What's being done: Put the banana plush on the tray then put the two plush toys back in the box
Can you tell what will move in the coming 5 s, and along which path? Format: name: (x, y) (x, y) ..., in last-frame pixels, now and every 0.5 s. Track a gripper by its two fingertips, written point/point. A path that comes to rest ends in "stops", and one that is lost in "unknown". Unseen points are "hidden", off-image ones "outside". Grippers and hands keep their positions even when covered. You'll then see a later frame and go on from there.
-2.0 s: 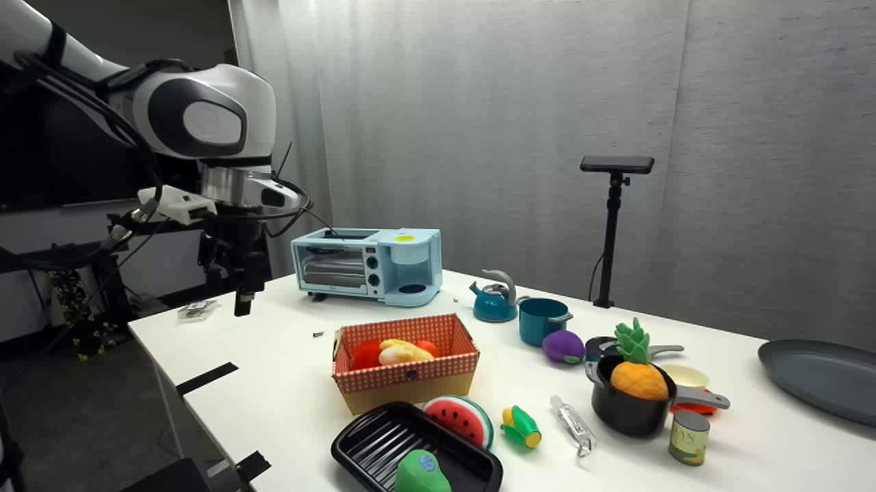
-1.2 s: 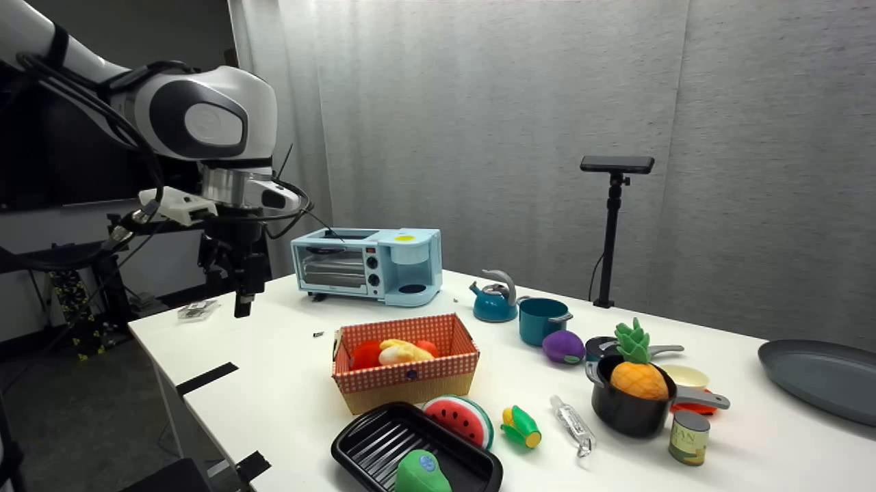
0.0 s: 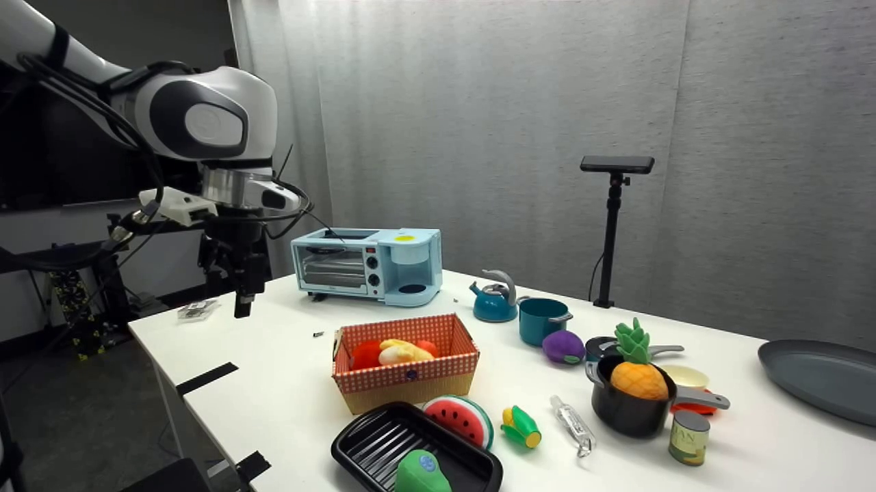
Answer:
yellow banana plush: (404, 355) (404, 355) (404, 355) (404, 355) (404, 355) (404, 355) (404, 355) (404, 355) (402, 357) (402, 349) (396, 337)
gripper: (242, 314)/(215, 297) (263, 314)/(233, 299) (308, 312)/(275, 303) (350, 309)/(314, 304) (385, 314)/(348, 308) (398, 329)/(362, 323) (415, 344)/(379, 339) (422, 357)/(386, 350) (414, 365)/(395, 361) (406, 354)/(401, 353) (395, 333)/(390, 333)

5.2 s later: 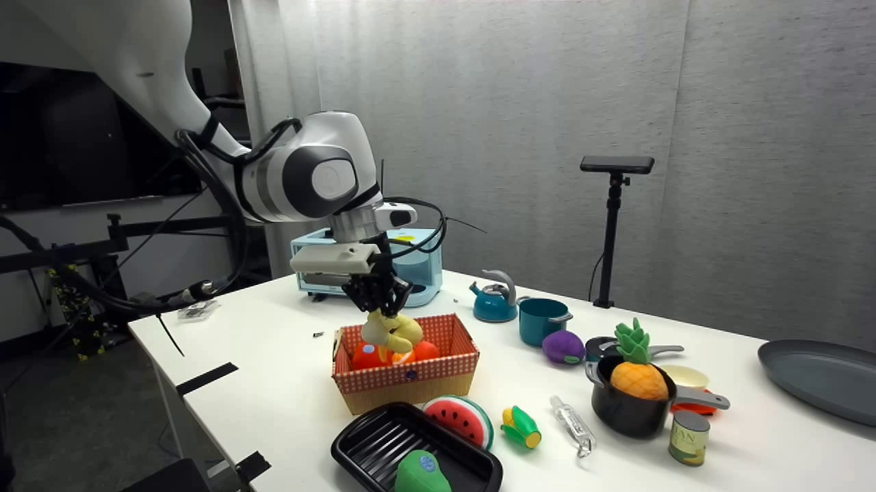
yellow banana plush: (391, 332) (389, 350) (386, 367) (382, 387) (376, 415) (371, 443) (370, 448) (370, 448) (370, 448) (379, 448) (387, 447)
green avocado plush: (422, 477) (422, 477) (422, 477) (422, 477) (422, 477) (422, 477) (422, 477) (422, 477) (422, 477) (430, 473) (438, 469)
gripper: (391, 330)/(386, 330) (392, 344)/(386, 343) (392, 368)/(386, 367) (395, 382)/(367, 373) (405, 384)/(360, 369) (412, 392)/(367, 373) (414, 414)/(371, 390) (418, 435)/(377, 403) (426, 468)/(388, 427) outside/(386, 456) (446, 483)/(408, 445)

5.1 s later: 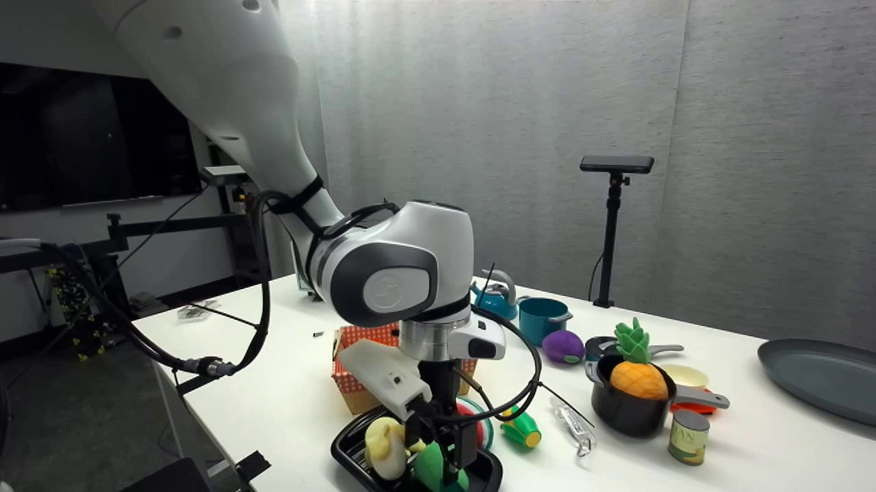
yellow banana plush: (389, 447) (396, 444) (401, 441) (372, 416) (346, 377) (343, 344) (349, 337) (352, 344) (363, 347) (367, 354) (367, 354)
green avocado plush: (439, 469) (443, 464) (443, 458) (410, 408) (381, 362) (377, 326) (382, 321) (386, 335) (398, 346) (411, 360) (412, 361)
gripper: (448, 480)/(411, 445) (446, 465)/(430, 451) (439, 455)/(432, 449) (406, 406)/(399, 402) (371, 356)/(363, 354) (377, 321)/(369, 319) (381, 319)/(374, 317) (384, 334)/(377, 333) (399, 343)/(384, 339) (410, 343)/(375, 333) (405, 332)/(367, 322)

